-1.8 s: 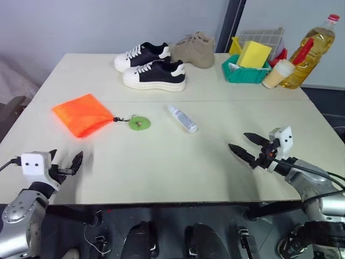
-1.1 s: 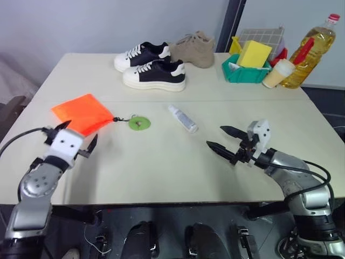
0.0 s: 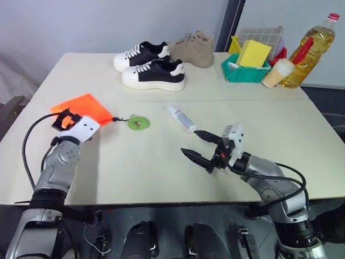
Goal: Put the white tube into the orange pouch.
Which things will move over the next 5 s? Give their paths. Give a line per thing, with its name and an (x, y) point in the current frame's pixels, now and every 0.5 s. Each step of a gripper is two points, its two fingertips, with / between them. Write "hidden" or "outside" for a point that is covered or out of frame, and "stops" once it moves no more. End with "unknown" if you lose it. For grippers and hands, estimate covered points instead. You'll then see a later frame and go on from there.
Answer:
orange drawstring pouch: (83, 115) (90, 115) (97, 115) (109, 122) (120, 129) (120, 129) (120, 128) (120, 128) (120, 127) (125, 129) (127, 133)
white tube: (183, 119) (183, 119) (183, 119) (183, 119) (183, 119) (183, 119) (181, 122) (163, 141) (146, 141) (139, 134) hidden
green plush charm: (139, 123) (140, 123) (140, 123) (145, 125) (150, 128) stops
left gripper: (82, 120)/(95, 127) (93, 120)/(101, 124) (103, 120)/(106, 121) (110, 126)/(112, 127) (110, 133)/(112, 135) (116, 132)/(118, 133) (122, 132)/(123, 134) (127, 134)/(128, 136) (132, 133)/(133, 135) (144, 137)/(145, 140) (143, 146)/(144, 148)
right gripper: (181, 148)/(193, 131) (180, 144)/(193, 128) (180, 140)/(194, 125) (179, 135)/(194, 123) (178, 131)/(193, 121) (180, 128)/(192, 121) (182, 131)/(192, 125) (169, 151)/(177, 141) (152, 151)/(161, 141) (147, 145)/(156, 135) (151, 143)/(161, 132)

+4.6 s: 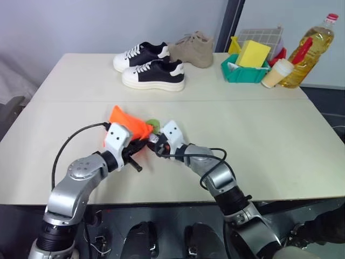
orange drawstring pouch: (127, 129) (127, 134) (127, 139) (126, 143) (124, 144) (123, 145) (123, 145) (124, 144) (130, 143) (134, 143) (134, 144)
green plush charm: (151, 127) (151, 128) (151, 129) (151, 129) (150, 128) (149, 127) (149, 127) (160, 127) (173, 117) (178, 108) (174, 107)
left gripper: (147, 139)/(148, 141) (141, 148)/(142, 150) (136, 157)/(137, 159) (126, 157)/(133, 164) (120, 149)/(129, 156) (114, 144)/(125, 151) (116, 147)/(127, 154) (118, 144)/(129, 150) (128, 133)/(140, 142) (146, 127)/(158, 142) (162, 122)/(171, 140)
right gripper: (147, 144)/(156, 134) (152, 143)/(163, 131) (157, 143)/(170, 129) (158, 137)/(171, 124) (158, 131)/(168, 124) (158, 128)/(164, 124) (149, 128)/(156, 122) (161, 127)/(165, 123) (177, 115)/(180, 113) (184, 105)/(189, 103) (180, 104)/(185, 102)

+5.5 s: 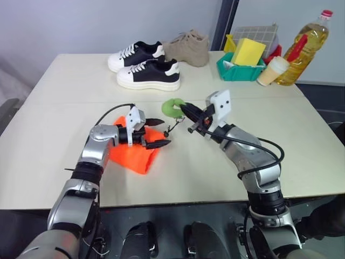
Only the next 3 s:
orange drawstring pouch: (135, 144) (136, 144) (136, 144) (130, 145) (125, 146) (126, 144) (126, 143)
green plush charm: (174, 108) (174, 108) (172, 110) (186, 103) (197, 106) (209, 132) (214, 142)
left gripper: (164, 121)/(171, 141) (165, 124)/(172, 144) (168, 135)/(169, 138) (158, 142)/(158, 146) (148, 161)/(148, 165) (120, 144)/(129, 151) (100, 137)/(115, 145)
right gripper: (180, 105)/(184, 103) (178, 105)/(183, 103) (178, 106)/(183, 104) (191, 100)/(196, 98) (202, 105)/(206, 102) (204, 129)/(212, 123) (208, 144)/(217, 137)

